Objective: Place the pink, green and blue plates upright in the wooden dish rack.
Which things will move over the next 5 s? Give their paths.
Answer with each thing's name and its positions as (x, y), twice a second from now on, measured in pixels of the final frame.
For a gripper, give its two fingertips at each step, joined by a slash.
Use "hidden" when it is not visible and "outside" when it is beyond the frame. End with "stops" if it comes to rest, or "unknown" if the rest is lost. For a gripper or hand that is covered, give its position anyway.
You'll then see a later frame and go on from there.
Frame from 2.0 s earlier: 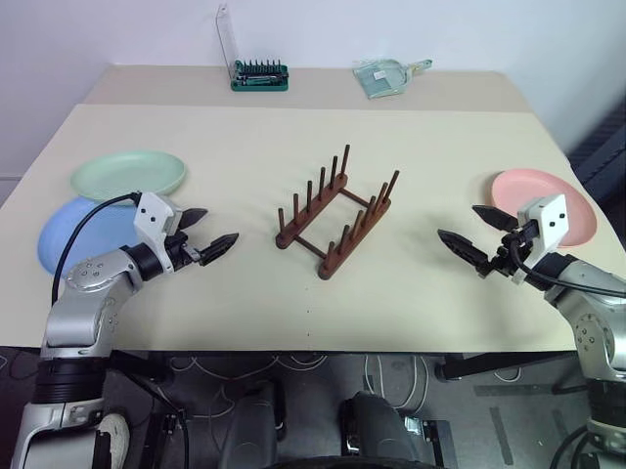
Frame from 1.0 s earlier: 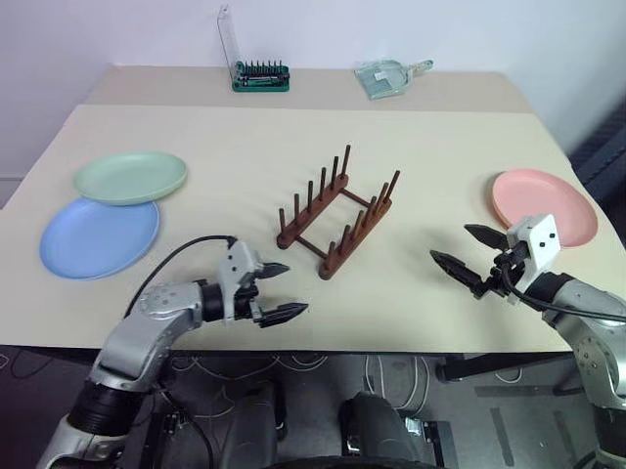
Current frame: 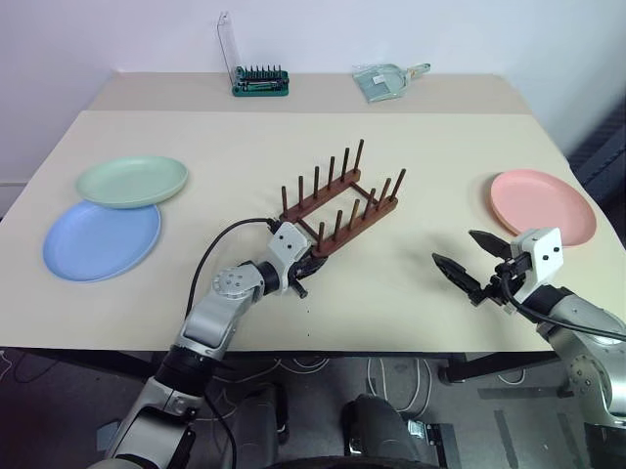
wooden dish rack: (342, 203) (342, 211) (360, 233) (365, 234) (371, 236) (372, 235) (369, 227) stops
pink plate: (544, 208) (544, 208) (544, 208) (544, 208) (544, 208) (544, 208) (544, 208) (544, 208) (544, 208) (544, 208) (572, 183)
left gripper: (318, 250)/(328, 258) (308, 253)/(318, 263) (305, 260)/(312, 276) (305, 273)/(310, 284) (304, 286)/(307, 292) (316, 284)/(318, 288) (315, 262)/(317, 266) (315, 266)/(317, 269) (321, 282)/(322, 285) (319, 275)/(320, 278) (326, 262)/(328, 265)
right gripper: (468, 231)/(432, 253) (464, 241)/(429, 264) (451, 267)/(422, 292) (439, 274)/(422, 290) (428, 281)/(422, 288) (417, 283)/(415, 286) (410, 268)/(408, 271) (445, 254)/(434, 263) (523, 223)/(489, 245) (528, 211)/(513, 225) (541, 205)/(534, 212)

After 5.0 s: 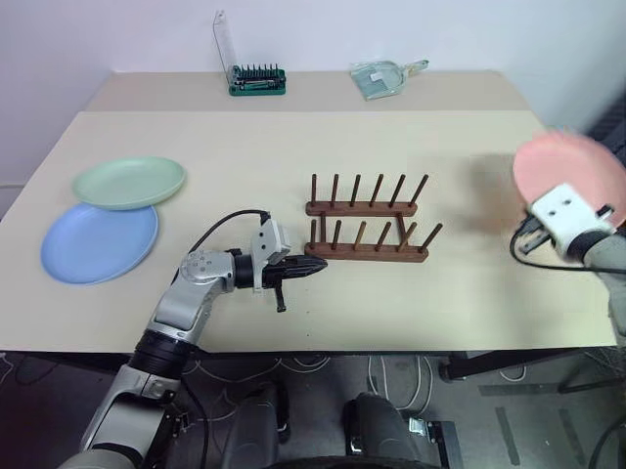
pink plate: (572, 183) (537, 140) (494, 153) (451, 166) (442, 189) stops
green plate: (131, 180) (131, 180) (131, 180) (131, 180) (131, 180) (131, 180) (131, 180) (132, 177) (133, 173) (145, 182) (204, 94)
left gripper: (326, 262)/(328, 265) (324, 263)/(326, 267) (324, 262)/(326, 265) (325, 260)/(327, 263) (325, 259)/(327, 262) (280, 223)/(297, 240) (132, 187)/(171, 181) (81, 190)/(110, 182) (88, 191)/(100, 190) (90, 187)/(93, 191) (141, 97)/(145, 90)
right gripper: (541, 205)/(534, 212) (519, 163)/(506, 167) (497, 162)/(484, 163) (475, 161)/(462, 160) (495, 143)/(478, 140) (475, 97)/(441, 134) (382, 148)/(360, 192) (357, 175)/(341, 218) (353, 189)/(336, 230) (352, 191)/(335, 233) (333, 157)/(317, 203)

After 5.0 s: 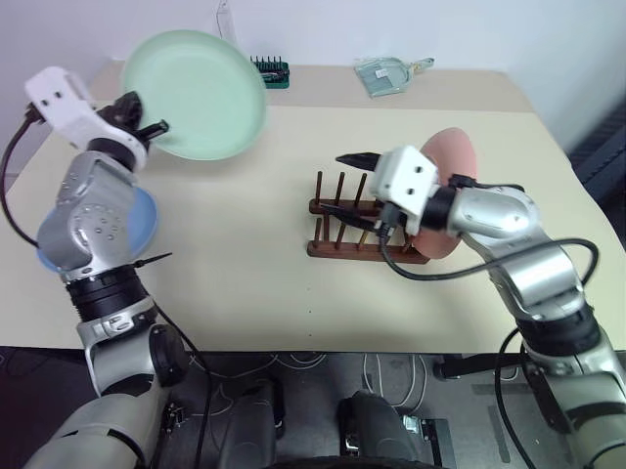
green plate: (194, 95) (272, 95) (286, 106) (298, 115) (334, 92) (371, 68) (396, 124) (410, 146) (405, 166) (389, 188) (388, 190)
left gripper: (131, 100)/(135, 93) (198, 77)/(211, 68) (194, 75)/(224, 60) (174, 67)/(217, 45) (203, 132)/(239, 130) (243, 203)/(272, 227) (267, 230)/(289, 263) (273, 235)/(293, 268) (273, 235)/(294, 269) (276, 232)/(298, 265) (267, 205)/(294, 235)
right gripper: (335, 158)/(319, 204) (314, 154)/(307, 192) (306, 159)/(305, 183) (300, 163)/(304, 174) (340, 127)/(335, 134) (384, 88)/(369, 92) (406, 131)/(393, 130) (420, 143)/(407, 142) (416, 157)/(402, 155) (416, 162)/(387, 155) (408, 132)/(369, 152)

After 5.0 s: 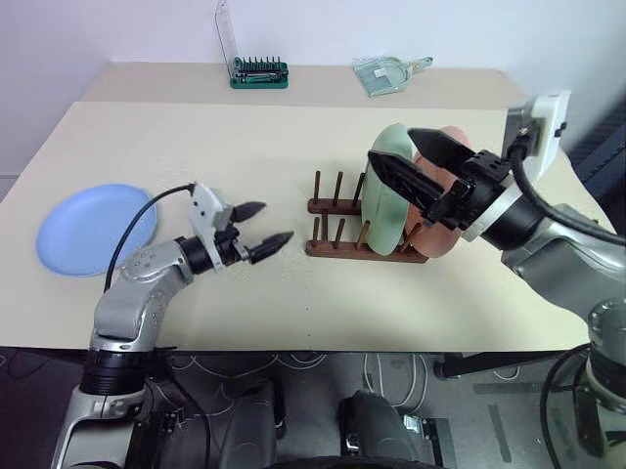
blue plate: (97, 230) (97, 230) (121, 202) (144, 174) (171, 129) (264, 80) (297, 87) (294, 87) (289, 59) (309, 44) (343, 117)
left gripper: (266, 203)/(293, 233) (41, 195)/(82, 181) (63, 181)/(91, 169) (84, 166)/(100, 158) (108, 129)/(112, 123) (190, 64)/(195, 59) (221, 68)/(227, 64) (185, 72)/(212, 64) (59, 90)/(112, 66) (158, 168)/(203, 167) (222, 187)/(259, 202)
right gripper: (408, 130)/(368, 151) (353, 116)/(321, 163) (353, 123)/(322, 170) (354, 130)/(322, 177) (352, 129)/(322, 181) (306, 132)/(299, 185) (291, 148)/(294, 176) (288, 152)/(291, 164) (279, 121)/(276, 131) (301, 53)/(289, 56) (340, 111)/(330, 110)

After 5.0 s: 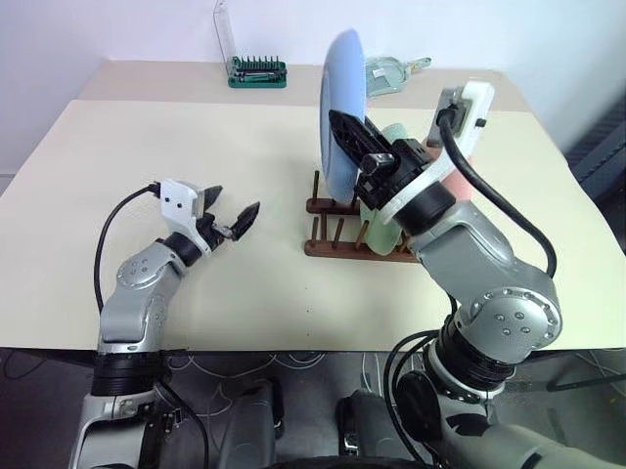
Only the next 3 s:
blue plate: (343, 117) (346, 135) (335, 149) (338, 179) (335, 185) stops
left gripper: (222, 187)/(259, 202) (248, 218)/(278, 245) (254, 226)/(282, 252) (254, 227)/(282, 253) (253, 228)/(281, 255) (248, 223)/(277, 248) (238, 224)/(267, 247)
right gripper: (340, 111)/(330, 110) (345, 123)/(335, 122) (335, 137)/(324, 135) (339, 149)/(328, 149) (357, 137)/(320, 134) (513, 130)/(462, 143) (558, 189)/(508, 208)

